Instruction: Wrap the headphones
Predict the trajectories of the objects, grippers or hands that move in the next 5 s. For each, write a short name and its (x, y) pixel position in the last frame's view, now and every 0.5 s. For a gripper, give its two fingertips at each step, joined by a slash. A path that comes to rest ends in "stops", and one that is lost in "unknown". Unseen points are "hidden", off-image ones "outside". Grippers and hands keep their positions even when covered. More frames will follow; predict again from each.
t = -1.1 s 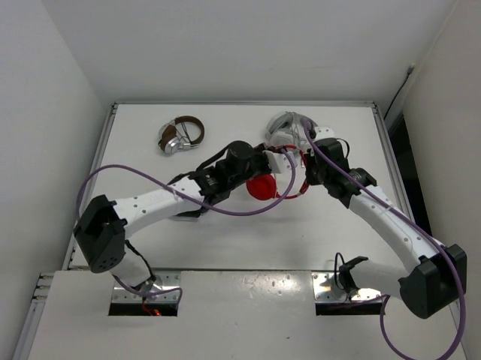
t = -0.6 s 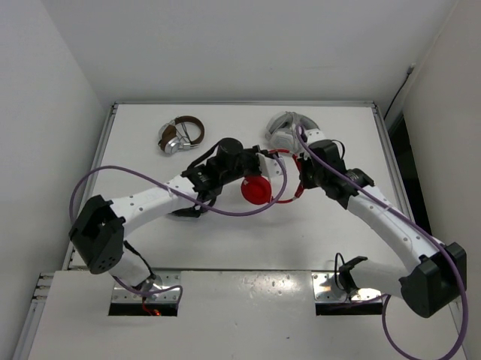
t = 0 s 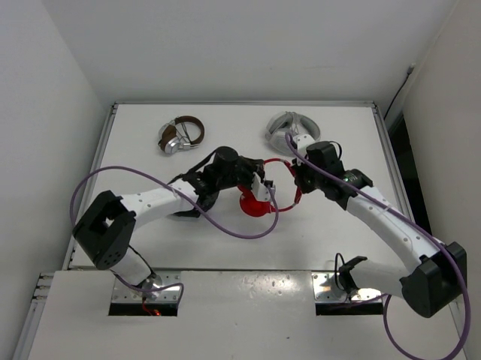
red headphones with white cable: (267, 188) (266, 191) (265, 193) (265, 194) (267, 199) (277, 199) (287, 200) (291, 201) stops
robot's left gripper: (262, 161)/(262, 161) (257, 159)/(257, 159) (255, 167)/(255, 167) (252, 171)/(252, 171) (248, 178)/(248, 178) (256, 184)/(256, 184) (268, 189)/(268, 189) (268, 187)/(269, 188) (265, 186)/(266, 186) (257, 190)/(258, 191) (249, 205)/(251, 206)
robot's right gripper: (297, 181)/(298, 181) (295, 179)/(296, 178) (295, 180)/(296, 179) (293, 182)/(294, 181) (295, 185)/(297, 185) (307, 194)/(309, 194) (317, 199)/(318, 199) (320, 200)/(322, 200) (315, 198)/(327, 200) (320, 187)/(336, 191) (323, 179)/(342, 184)

